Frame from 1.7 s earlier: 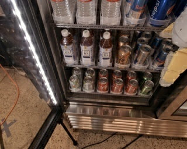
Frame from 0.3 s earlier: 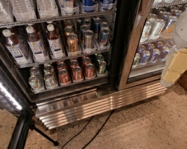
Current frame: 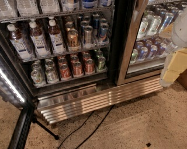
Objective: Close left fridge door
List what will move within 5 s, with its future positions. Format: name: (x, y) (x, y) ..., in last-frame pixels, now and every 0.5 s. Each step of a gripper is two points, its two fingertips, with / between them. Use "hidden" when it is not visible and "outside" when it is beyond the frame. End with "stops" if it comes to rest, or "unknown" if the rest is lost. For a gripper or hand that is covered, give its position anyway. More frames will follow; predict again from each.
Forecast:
steel-framed glass fridge door: (13, 106) (14, 100) (15, 92) (16, 85) (17, 77) hidden hidden hidden hidden hidden hidden

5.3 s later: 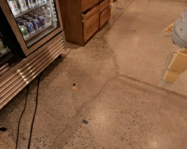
steel-framed glass fridge door: hidden (11, 112) (21, 68) (50, 50) (89, 47) (117, 47) stops
robot gripper: (160, 35)/(163, 85) (160, 35)/(162, 85) (159, 35)/(162, 85) (161, 35)/(163, 86) (160, 35)/(162, 85) (159, 36)/(162, 86) (166, 44)/(171, 102) (174, 54)/(182, 120) (177, 61)/(186, 128) (173, 73)/(178, 112) (173, 86)/(174, 95)

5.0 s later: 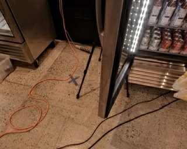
steel-framed glass fridge door: (117, 47) (117, 47) (117, 47) (117, 47) (117, 47) (136, 60) (154, 73) (167, 81) stops
robot gripper: (173, 86)/(174, 95) (173, 89)/(174, 93) (173, 89)/(173, 92) (164, 90)/(165, 93) (156, 91)/(157, 95) (156, 91)/(157, 95) (156, 91)/(157, 95) (153, 89)/(154, 93) (143, 84)/(144, 88) (132, 79)/(133, 83) (121, 75)/(122, 78)

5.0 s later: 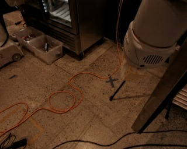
steel-framed glass fridge door: (167, 81) (167, 81) (167, 81) (167, 81) (167, 81) (164, 76) (156, 60) (151, 57) (147, 54) (147, 53) (150, 54)
robot gripper: (121, 75)/(122, 78) (122, 66)/(123, 70) (120, 59)/(122, 62) (118, 70)/(120, 73) (117, 72)/(119, 74) (117, 70)/(119, 73) (117, 70)/(119, 73) (117, 70)/(119, 73) (117, 70)/(119, 73) (115, 63)/(117, 66) (113, 52)/(115, 54)

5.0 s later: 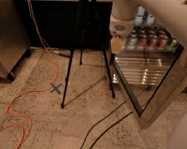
steel-framed glass fridge door: (150, 54) (147, 53) (136, 49) (133, 51) (117, 42) (118, 46) (120, 49) (120, 49) (120, 49) (118, 48) (112, 45)
robot gripper: (113, 52)/(115, 54) (112, 47)/(113, 50) (112, 47)/(113, 49) (112, 47)/(113, 49) (112, 47)/(113, 49) (112, 47)/(113, 49) (112, 47)/(112, 49) (112, 47)/(113, 49) (112, 45)/(111, 53) (112, 41)/(110, 58) (112, 37)/(109, 61)

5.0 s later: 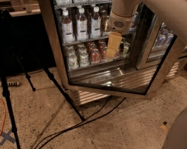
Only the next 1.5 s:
steel-framed glass fridge door: (112, 45) (108, 44) (100, 46) (95, 48)

